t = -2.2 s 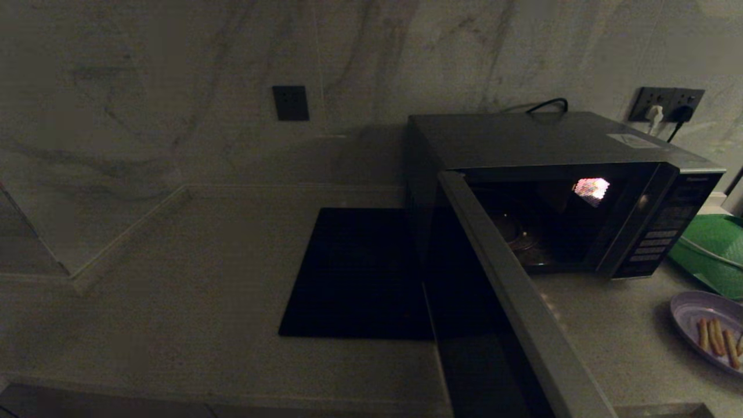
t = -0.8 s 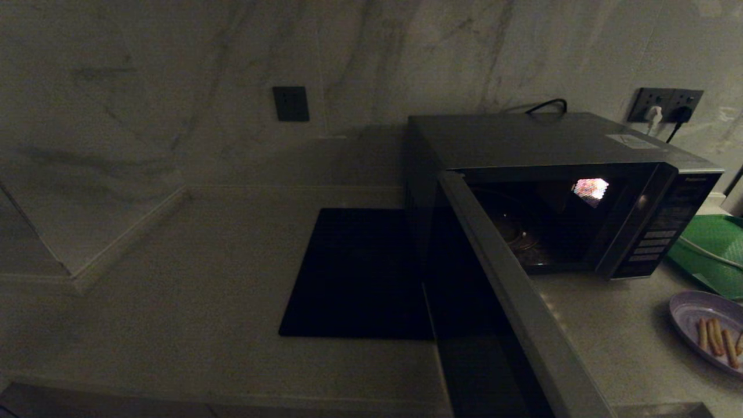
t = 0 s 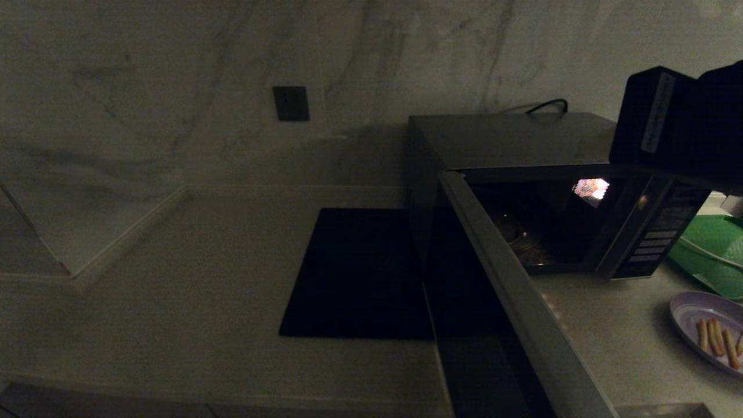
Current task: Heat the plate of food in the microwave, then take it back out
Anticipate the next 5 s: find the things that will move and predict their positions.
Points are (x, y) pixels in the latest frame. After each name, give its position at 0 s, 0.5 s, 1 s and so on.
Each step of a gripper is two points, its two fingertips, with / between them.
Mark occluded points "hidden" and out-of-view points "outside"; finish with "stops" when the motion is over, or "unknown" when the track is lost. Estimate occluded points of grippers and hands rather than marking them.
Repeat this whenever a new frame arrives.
black microwave door: (503, 322) (503, 322) (503, 322) (503, 322) (503, 322) (503, 322) (519, 321) (547, 316) (551, 288) (549, 254) (548, 233)
robot's right gripper: (586, 154)/(589, 155) (601, 259)/(604, 258) (633, 373)/(634, 371) (499, 391)/(501, 388) (476, 376)/(478, 375) (483, 346)/(485, 345) (508, 320)/(510, 319) (547, 300)/(549, 299) (596, 271)/(598, 271) (595, 233)/(596, 233) (602, 214)/(604, 215)

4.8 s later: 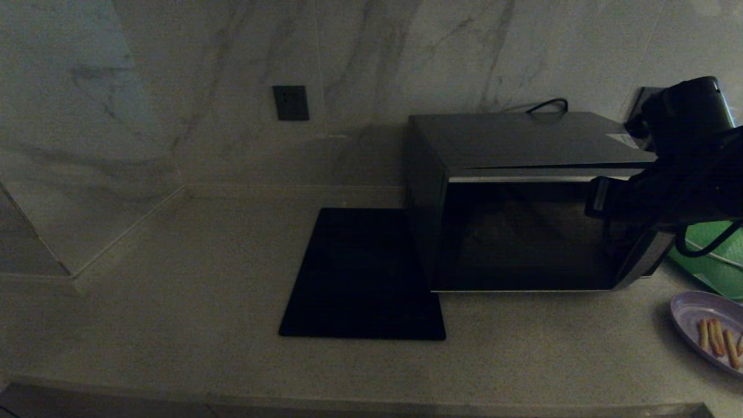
robot's right gripper: (596, 216)/(598, 216) (618, 203)/(620, 204) (626, 189)/(627, 189) (613, 188)/(614, 189) (616, 191)/(618, 192) (651, 195)/(652, 195) (589, 230)/(591, 230) (527, 220)/(529, 220) (494, 209)/(495, 209) (479, 200)/(480, 200) (471, 196)/(472, 196)

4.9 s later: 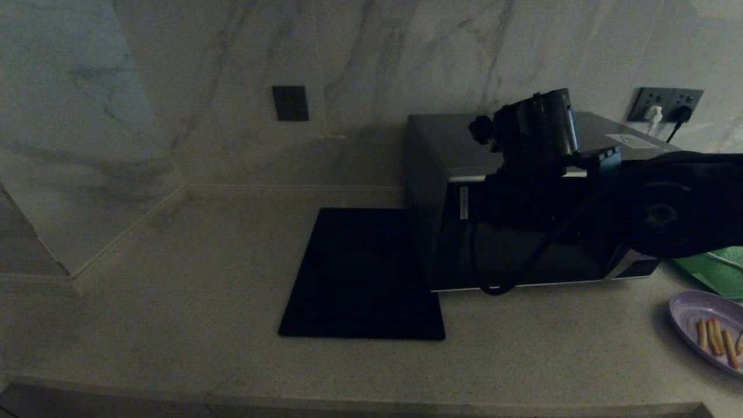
black microwave door: (549, 230) (543, 228) (539, 226) (535, 225) stops
robot's right gripper: (472, 198)/(473, 198) (465, 191)/(466, 191) (455, 193)/(457, 192) (445, 189)/(447, 189) (448, 182)/(449, 182) (523, 148)/(524, 148) outside outside outside outside outside

